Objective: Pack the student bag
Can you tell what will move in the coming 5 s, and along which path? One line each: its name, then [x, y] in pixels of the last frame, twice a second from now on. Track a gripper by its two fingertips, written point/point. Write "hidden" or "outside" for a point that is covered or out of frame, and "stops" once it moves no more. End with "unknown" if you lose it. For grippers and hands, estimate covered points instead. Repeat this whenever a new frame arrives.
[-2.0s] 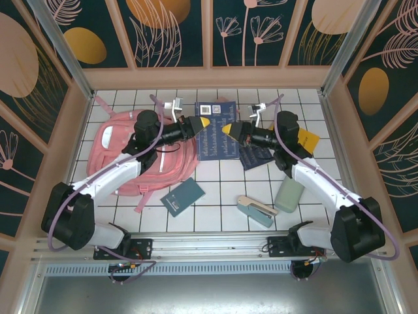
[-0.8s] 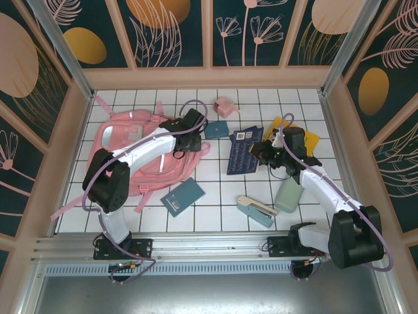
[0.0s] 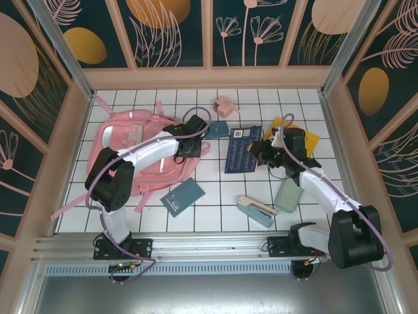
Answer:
navy blue book: [243, 149] [217, 145] [216, 145] [217, 144] [220, 145] [224, 148] [227, 149] [228, 150] [228, 150] [224, 147] [215, 144]
robot's left gripper: [188, 151]/[189, 151] [180, 133]/[181, 133] [185, 139]/[186, 139] [188, 144]/[192, 144] [188, 146]/[195, 147] [189, 149]/[198, 149] [192, 147]/[203, 148] [190, 151]/[198, 152] [193, 151]/[194, 151] [189, 141]/[189, 141] [192, 146]/[192, 146]
robot's right gripper: [249, 148]/[250, 149] [222, 143]/[223, 144] [222, 141]/[223, 142] [223, 142]/[224, 142] [224, 145]/[225, 145] [229, 147]/[231, 148] [231, 148]/[232, 148] [234, 148]/[235, 149] [233, 148]/[234, 149] [231, 148]/[232, 149] [219, 140]/[220, 141]

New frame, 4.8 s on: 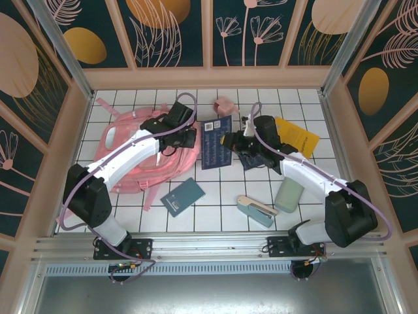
pink backpack: [147, 150] [147, 154] [147, 154] [147, 154] [147, 154] [147, 154] [146, 153] [146, 151] [150, 150] [156, 149] [160, 148]
navy blue book: [216, 143] [212, 147] [207, 148] [207, 148] [207, 148] [207, 148] [207, 149] [209, 143] [210, 139] hidden hidden
robot's left gripper: [188, 138]/[188, 138] [194, 151]/[195, 151] [193, 153]/[196, 153] [192, 153]/[196, 153] [189, 152]/[193, 153] [190, 156]/[195, 156] [187, 151]/[188, 151] [170, 131]/[170, 131] [166, 128]/[167, 128] [168, 122]/[169, 122] [170, 120]/[171, 120]
robot's right gripper: [222, 141]/[223, 142] [218, 145]/[219, 146] [213, 147]/[214, 148] [213, 148]/[215, 148] [213, 148]/[215, 148] [213, 148]/[215, 148] [213, 148]/[215, 148] [216, 149]/[218, 150] [212, 123]/[214, 124] [189, 140]/[190, 141] [159, 132]/[160, 133]

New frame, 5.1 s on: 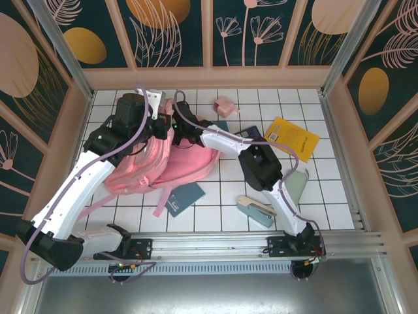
navy blue book: [251, 148] [251, 148] [251, 148] [250, 147] [235, 142] [232, 139] [232, 138] [232, 137] [232, 136] [235, 133] [231, 132]
small teal wallet: [217, 130] hidden [217, 130] [217, 129] [212, 125] [210, 124] stops
robot's left gripper: [168, 118]/[168, 118] [163, 113]/[163, 113] [177, 122]/[178, 122] [186, 127]/[187, 127] [197, 141]/[197, 141] [203, 145]/[203, 145] [202, 145]/[202, 145] [199, 142]/[199, 142] [198, 142]/[199, 142] [192, 140]/[205, 140] [202, 134]/[214, 130]
robot's right gripper: [152, 131]/[159, 137] [169, 124]/[181, 130] [256, 127]/[267, 134] [258, 143]/[270, 150] [242, 143]/[249, 150] [238, 137]/[241, 142] [233, 134]/[237, 140] [235, 131]/[239, 135] [231, 131]/[236, 135] [235, 132]/[235, 132] [231, 128]/[232, 129]

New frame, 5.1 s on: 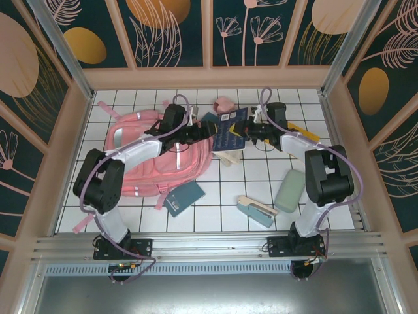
pink backpack: [159, 152] [159, 152] [159, 152] [159, 152] [159, 152] [159, 152] [159, 152] [159, 152] [159, 152] [163, 150] [169, 145]
navy blue book: [230, 132] [225, 133] [222, 130] [217, 123] [219, 116] [219, 119] [253, 123] [257, 133] [256, 136] [252, 135] [232, 135]
robot's left gripper: [204, 135]/[215, 130] [214, 137]/[217, 134] [214, 135]/[215, 134] [209, 120]/[209, 119] [207, 115]/[207, 115] [206, 119]/[207, 118] [198, 124]/[209, 122] [182, 139]/[192, 138] [184, 145]/[188, 144] [183, 136]/[183, 136] [174, 119]/[174, 119]
robot's right gripper: [230, 130]/[230, 130] [225, 133]/[225, 133] [226, 133]/[229, 137] [227, 126]/[235, 139] [227, 116]/[227, 124] [229, 122]/[229, 123] [260, 129]/[261, 130] [261, 136]/[262, 137] [261, 138]/[262, 139] [258, 138]/[259, 139] [229, 134]/[231, 135]

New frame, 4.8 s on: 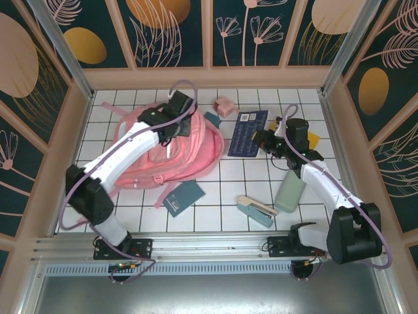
pink backpack: [167, 147] [172, 142] [175, 140] [178, 139] [178, 137] [175, 135] [172, 137] [169, 140] [166, 140] stops
navy blue book: [248, 134] [213, 136] hidden hidden hidden hidden hidden hidden hidden hidden hidden
yellow book: [292, 139] [292, 139] [292, 139] [292, 139] [292, 139] [292, 139] [292, 139] [291, 139] [288, 140] [280, 141] [243, 143]
robot's left gripper: [177, 124]/[178, 124] [166, 114]/[166, 114] [173, 114]/[174, 114] [176, 112]/[176, 112] [173, 107]/[173, 107] [167, 105]/[168, 105] [166, 107]/[166, 107] [172, 122]/[172, 122] [175, 125]/[176, 125] stops
robot's right gripper: [253, 137]/[254, 138] [220, 137]/[221, 138] [214, 134]/[215, 136] [194, 132]/[195, 133] [164, 127]/[171, 132] [171, 125]/[183, 133] [228, 110]/[241, 117] [296, 113]/[308, 125] [307, 120]/[319, 133] [296, 126]/[307, 138] [252, 140]/[263, 149]

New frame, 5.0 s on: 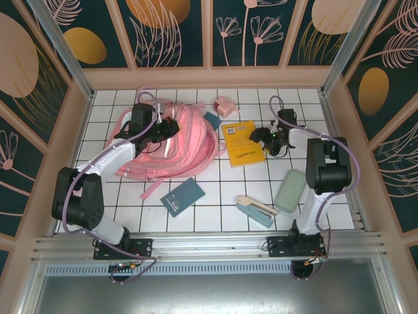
yellow book: [243, 143] [242, 144] [232, 144] [228, 141] [235, 136] [242, 129] [230, 117] [221, 109] [220, 110] [219, 105] [219, 101]
robot's left gripper: [177, 127]/[177, 127] [183, 130]/[184, 130] [189, 134]/[189, 134] [190, 136]/[190, 136] [190, 136]/[190, 136] [184, 132]/[194, 129] [199, 116]/[208, 109] [208, 116]/[210, 111] [208, 112]/[209, 110] [207, 109]/[208, 108] [207, 102]/[207, 100]
robot's right gripper: [252, 140]/[263, 148] [250, 131]/[261, 140] [240, 137]/[247, 145] [237, 134]/[241, 138] [233, 136]/[234, 138] [248, 125]/[250, 126] [238, 111]/[239, 113] [230, 105]/[231, 107] [232, 105]/[235, 111] [235, 106]/[243, 120] [234, 97]/[232, 111]

